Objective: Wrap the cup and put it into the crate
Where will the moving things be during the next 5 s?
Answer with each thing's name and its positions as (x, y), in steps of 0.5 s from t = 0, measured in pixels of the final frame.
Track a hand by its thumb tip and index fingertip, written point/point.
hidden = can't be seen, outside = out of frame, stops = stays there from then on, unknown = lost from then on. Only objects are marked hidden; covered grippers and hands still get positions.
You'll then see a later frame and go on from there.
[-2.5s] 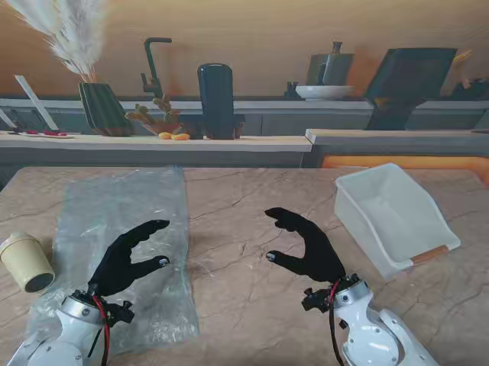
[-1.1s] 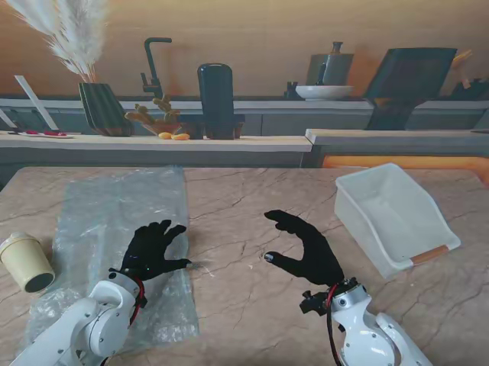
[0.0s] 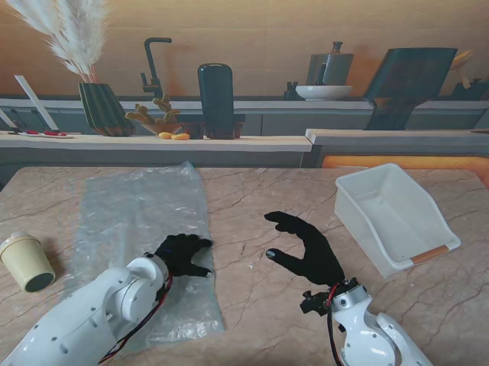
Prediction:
cream lidded cup: (27, 262) (28, 261) (32, 259) (35, 257) stops
clear bubble wrap sheet: (141, 255) (173, 254) (185, 257) (186, 257) (186, 257) (186, 257) (187, 257) (191, 259) (191, 259) (194, 260) (213, 264)
left robot hand: (211, 274)/(212, 243) (238, 272)/(241, 243) (267, 268)/(268, 240) (230, 234)/(224, 203) (164, 228)/(147, 200) (166, 229)/(152, 198) (170, 231)/(159, 199) (171, 232)/(162, 201) stops
right robot hand: (267, 252)/(264, 216) (267, 252)/(265, 216) (273, 249)/(273, 211) (265, 243)/(268, 208) (228, 252)/(228, 218) (217, 259)/(213, 227) (241, 260)/(236, 227) (270, 260)/(268, 226) (252, 255)/(249, 223) (241, 259)/(234, 229) (266, 263)/(261, 233)

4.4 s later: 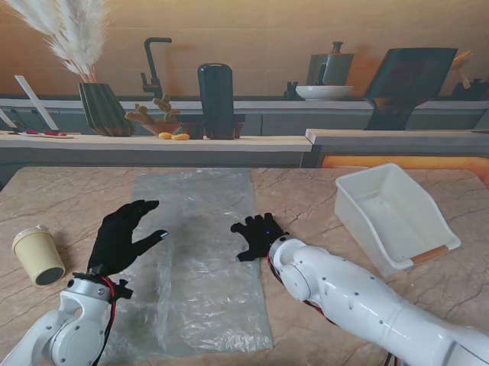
cream lidded cup: (38, 255) (38, 255) (38, 255) (38, 255) (38, 255) (38, 255) (38, 255) (38, 255) (38, 255) (43, 253) (51, 249)
clear bubble wrap sheet: (192, 260) (210, 263) (228, 266) (231, 269) (234, 272) stops
left robot hand: (167, 233)/(159, 203) (169, 233)/(161, 202) (171, 232)/(164, 201) (156, 239)/(150, 205) (141, 245)/(137, 208) (104, 245)/(103, 211) (64, 253)/(76, 220) (45, 264)/(59, 227) (42, 270)/(51, 234) (49, 270)/(57, 235) (62, 267)/(72, 231)
right robot hand: (237, 259)/(231, 229) (263, 262)/(257, 232) (287, 266)/(282, 236) (284, 253)/(283, 222) (280, 239)/(284, 208) (264, 240)/(271, 207) (255, 246)/(261, 213) (253, 247)/(259, 216) stops

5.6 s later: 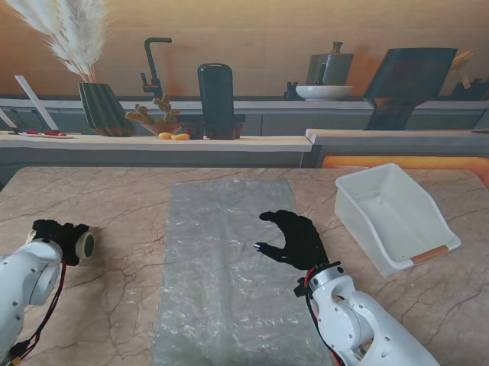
cream lidded cup: (60, 244) (77, 239) (90, 239) (106, 240) (130, 238) (170, 241) (220, 258) (240, 283) (236, 296) (234, 306) (234, 306)
left robot hand: (77, 263)/(89, 228) (97, 258)/(101, 221) (112, 258)/(111, 220) (129, 260)/(130, 221) (151, 260)/(159, 219) (187, 267)/(202, 224) (233, 287)/(254, 242) (253, 313)/(273, 265) (253, 324)/(267, 277) (258, 333)/(265, 287) (259, 332)/(262, 286)
right robot hand: (254, 246)/(260, 217) (257, 245)/(263, 217) (258, 244)/(264, 216) (260, 243)/(265, 214) (262, 242)/(268, 211) (264, 241)/(272, 209) (271, 240)/(279, 208) (277, 240)/(288, 208) stops

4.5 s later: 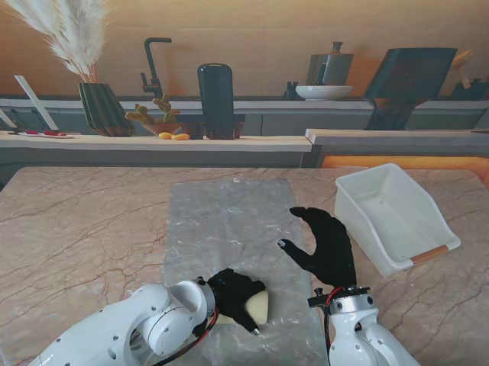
left robot hand: (258, 333)/(265, 287) (259, 332)/(262, 286) (260, 329)/(262, 285) (261, 326)/(262, 281) (262, 322)/(264, 278) (260, 317)/(262, 275) (252, 308)/(251, 273) (247, 301)/(244, 274) (248, 297)/(243, 274) (248, 295)/(244, 273) (252, 291)/(250, 268)
right robot hand: (278, 242)/(290, 210) (278, 243)/(290, 210) (278, 244)/(291, 210) (278, 247)/(291, 211) (282, 260)/(290, 222) (283, 298)/(282, 260) (277, 345)/(267, 308) (277, 364)/(261, 330) (279, 363)/(260, 336) (271, 348)/(260, 332) (270, 329)/(263, 322)

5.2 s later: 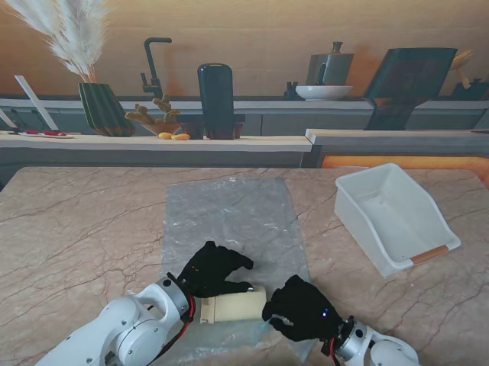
cream lidded cup: (233, 304) (233, 300) (233, 294) (233, 292) (233, 291) (233, 289) (232, 287) (232, 284) (231, 282) stops
clear bubble wrap sheet: (232, 268) (231, 261) (231, 255) (231, 254) (231, 252) (231, 250) (230, 247) (230, 246) stops
left robot hand: (254, 289)/(252, 266) (256, 295)/(256, 271) (254, 303)/(258, 268) (251, 305)/(256, 268) (242, 295)/(250, 269) (237, 281)/(244, 266) (236, 270)/(242, 260) (233, 262)/(242, 254) (232, 258)/(242, 251) (230, 257)/(239, 247) (226, 257)/(234, 241)
right robot hand: (270, 321)/(264, 318) (267, 306)/(264, 302) (267, 294)/(264, 289) (266, 291)/(263, 286) (264, 287)/(264, 281) (264, 287)/(264, 276) (263, 288)/(259, 268) (256, 297)/(249, 274) (248, 302)/(240, 280) (242, 300)/(232, 275) (237, 295)/(223, 266)

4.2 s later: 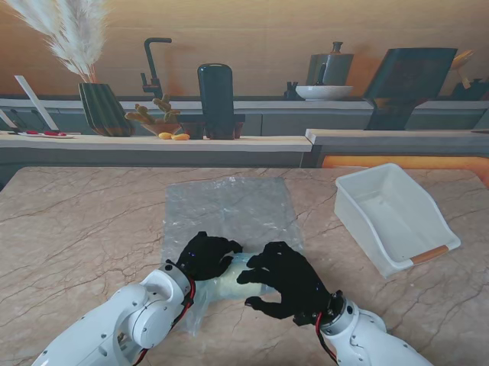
cream lidded cup: (231, 281) (230, 280) (230, 279) (230, 278) (230, 277) (230, 277) (229, 275) (228, 269) (227, 268) (227, 268) (225, 265)
clear bubble wrap sheet: (229, 244) (230, 243) (230, 242) (230, 241) (230, 241) (230, 240) (230, 239) (228, 236) stops
left robot hand: (232, 257)/(241, 249) (228, 257)/(236, 244) (224, 257)/(231, 239) (222, 253)/(227, 233) (226, 245)/(227, 224) (231, 244)/(232, 222) (231, 252)/(236, 231) (231, 286)/(243, 265) (218, 282)/(225, 253) (216, 288)/(222, 257) (219, 278)/(225, 246)
right robot hand: (245, 303)/(238, 281) (240, 298)/(228, 271) (235, 293)/(219, 262) (232, 288)/(214, 254) (234, 285)/(218, 258) (234, 287)/(225, 264) (232, 288)/(228, 257) (231, 283)/(219, 248) (230, 282)/(218, 248) (231, 280)/(220, 246) (231, 279)/(221, 245)

